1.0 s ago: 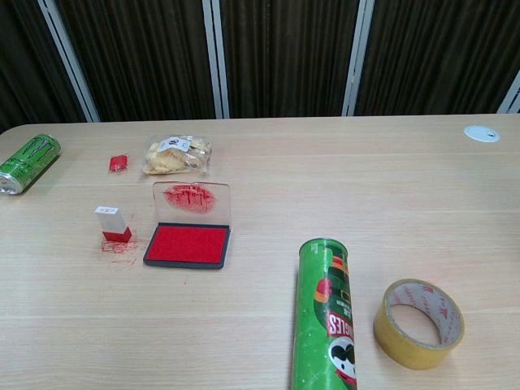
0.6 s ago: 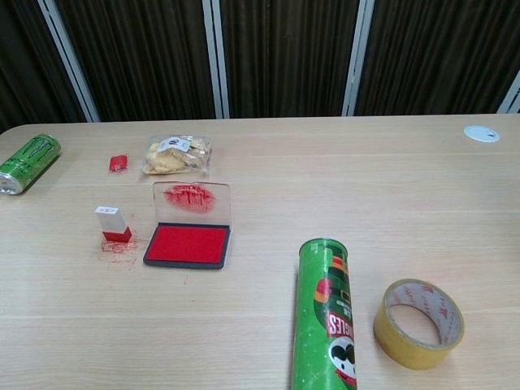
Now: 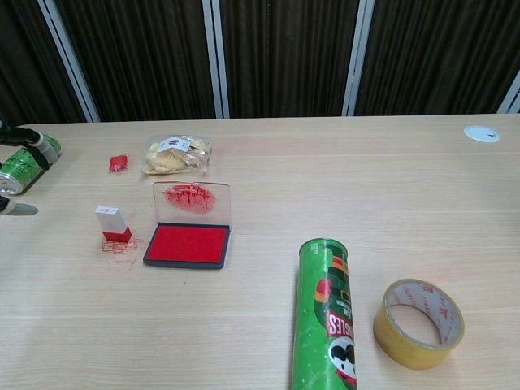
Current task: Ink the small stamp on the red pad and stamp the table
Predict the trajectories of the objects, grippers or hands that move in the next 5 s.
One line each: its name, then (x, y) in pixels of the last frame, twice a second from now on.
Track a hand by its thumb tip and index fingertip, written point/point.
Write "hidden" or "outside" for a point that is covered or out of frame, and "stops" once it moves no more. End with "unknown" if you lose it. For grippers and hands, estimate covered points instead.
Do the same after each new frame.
small white and red stamp: (114, 224) (114, 224) (115, 224) (115, 224) (115, 224) (128, 210) (177, 208) (179, 225) (177, 233) (177, 231) (162, 213)
silver robot hand: (37, 210)/(55, 160) (97, 215)/(105, 189) (114, 217)/(119, 200) (115, 216)/(120, 202) (117, 216)/(119, 206) (130, 201)/(132, 190) (179, 200)/(182, 188) (182, 218)/(185, 207) (181, 227)/(184, 216) (181, 228)/(184, 215) (164, 207)/(166, 195)

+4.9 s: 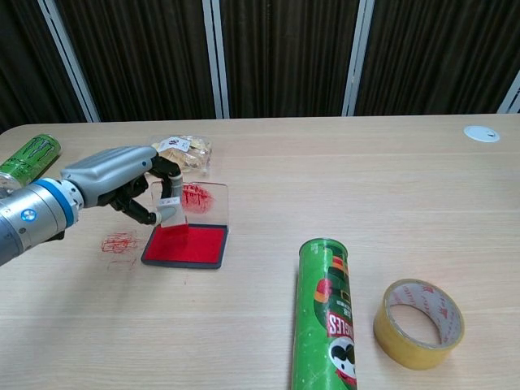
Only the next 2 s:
small white and red stamp: (172, 216) (119, 202) (97, 221) stops
silver robot hand: (175, 210)/(177, 198) (119, 193)/(121, 183) (98, 211)/(99, 201) (95, 224)/(104, 203) (82, 203)/(95, 156)

